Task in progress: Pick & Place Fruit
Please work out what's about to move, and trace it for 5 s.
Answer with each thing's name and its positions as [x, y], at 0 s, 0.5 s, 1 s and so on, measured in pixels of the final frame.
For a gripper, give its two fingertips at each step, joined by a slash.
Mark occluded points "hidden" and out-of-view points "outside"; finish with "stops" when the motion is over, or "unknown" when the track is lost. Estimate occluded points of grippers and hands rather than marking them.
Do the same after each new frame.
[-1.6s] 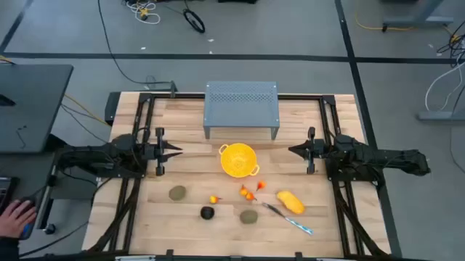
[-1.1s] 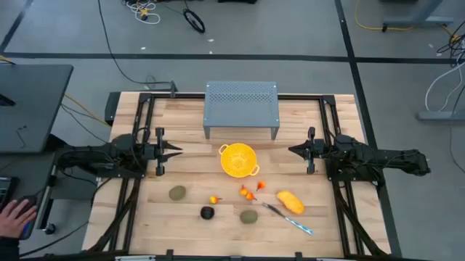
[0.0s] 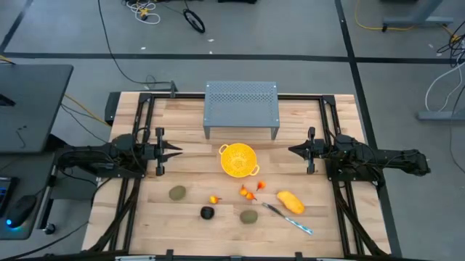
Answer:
robot's right gripper: [288, 149]/[288, 149] [288, 149]/[288, 149] [288, 149]/[288, 149] [288, 149]/[288, 149] [288, 149]/[288, 149] [288, 148]/[288, 148] [289, 146]/[289, 146] [291, 143]/[291, 143] [293, 140]/[293, 140] stops

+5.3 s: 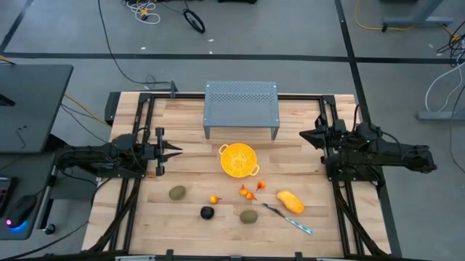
robot's right gripper: [299, 133]/[299, 133] [298, 128]/[298, 128] [293, 126]/[293, 126] [284, 134]/[284, 134] [281, 144]/[281, 144] [277, 155]/[277, 155] [275, 168]/[275, 168] [272, 172]/[272, 172] [270, 170]/[270, 170] [269, 167]/[270, 167] [263, 172]/[267, 170]

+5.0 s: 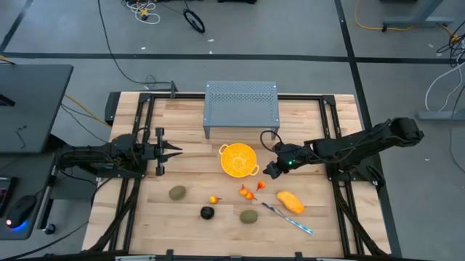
robot's right gripper: [263, 172]/[267, 170] [259, 174]/[263, 171] [259, 172]/[263, 170] [260, 171]/[263, 170] [259, 168]/[262, 167] [259, 166]/[262, 164] [258, 165]/[260, 164] [256, 167]/[258, 166] stops

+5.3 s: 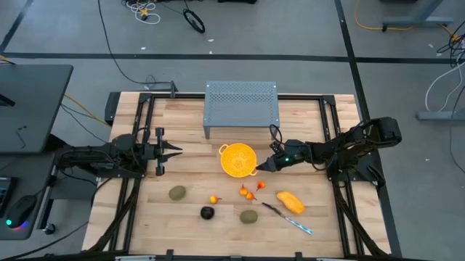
yellow colander: [238, 160] [238, 160] [238, 160] [238, 161] [237, 162] [237, 162] [236, 161] [236, 160] [236, 159] [235, 158] [232, 152]

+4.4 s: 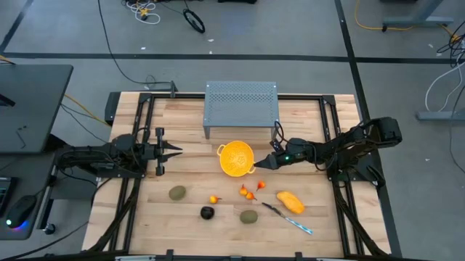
yellow colander: [236, 159] [232, 153] [229, 148] [228, 136] [240, 101] [245, 95] [246, 95] [249, 95] [253, 99] stops
robot's right gripper: [254, 165]/[254, 165] [253, 164]/[253, 164] [251, 161]/[251, 161] [249, 144]/[249, 144] [256, 116]/[256, 116] [258, 110]/[258, 110] [259, 109]/[259, 109] [259, 110]/[259, 110] [261, 117]/[261, 117] stops

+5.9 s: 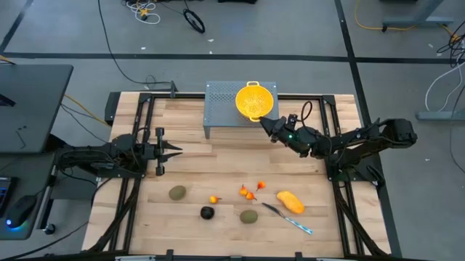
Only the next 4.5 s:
robot's right gripper: [259, 117]/[259, 120] [260, 117]/[260, 120] [258, 120]/[259, 123] [266, 118]/[267, 120] [268, 121]/[268, 123] [268, 119]/[269, 122] [276, 117]/[277, 119] [276, 121]/[276, 121] [272, 119]/[272, 119] [267, 118]/[267, 118]

